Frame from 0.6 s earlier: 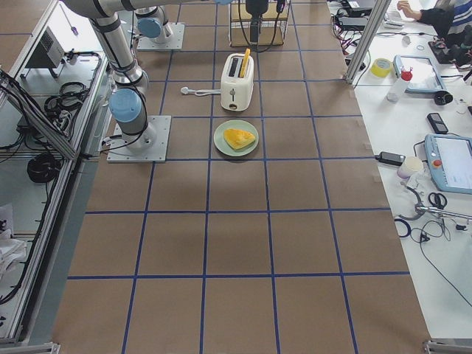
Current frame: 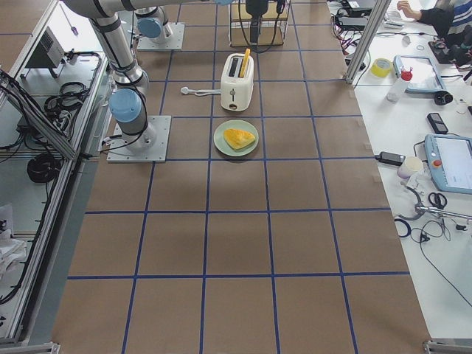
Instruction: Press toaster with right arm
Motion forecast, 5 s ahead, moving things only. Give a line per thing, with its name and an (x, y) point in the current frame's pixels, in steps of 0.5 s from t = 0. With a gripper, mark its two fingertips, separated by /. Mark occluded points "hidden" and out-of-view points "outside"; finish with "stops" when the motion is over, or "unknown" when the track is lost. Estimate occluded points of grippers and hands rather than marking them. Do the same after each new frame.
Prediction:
black robot gripper: (253, 44)/(255, 44) (251, 48)/(254, 48) (250, 51)/(252, 51) (246, 61)/(248, 61) (242, 73)/(244, 73) (237, 84)/(239, 84) (234, 91)/(236, 91) (233, 92)/(235, 92) (232, 93)/(235, 93) (232, 96)/(235, 96) (232, 99)/(235, 99)

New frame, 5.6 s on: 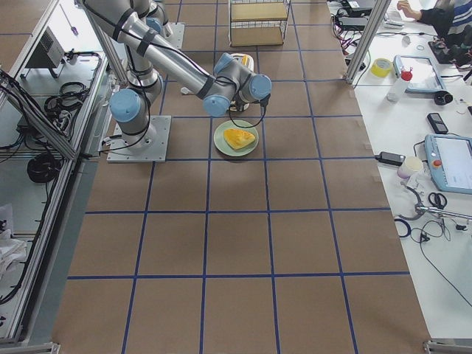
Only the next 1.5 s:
black robot gripper: (232, 100)/(235, 100) (240, 80)/(243, 80) (249, 60)/(251, 60) (254, 57)/(257, 57)

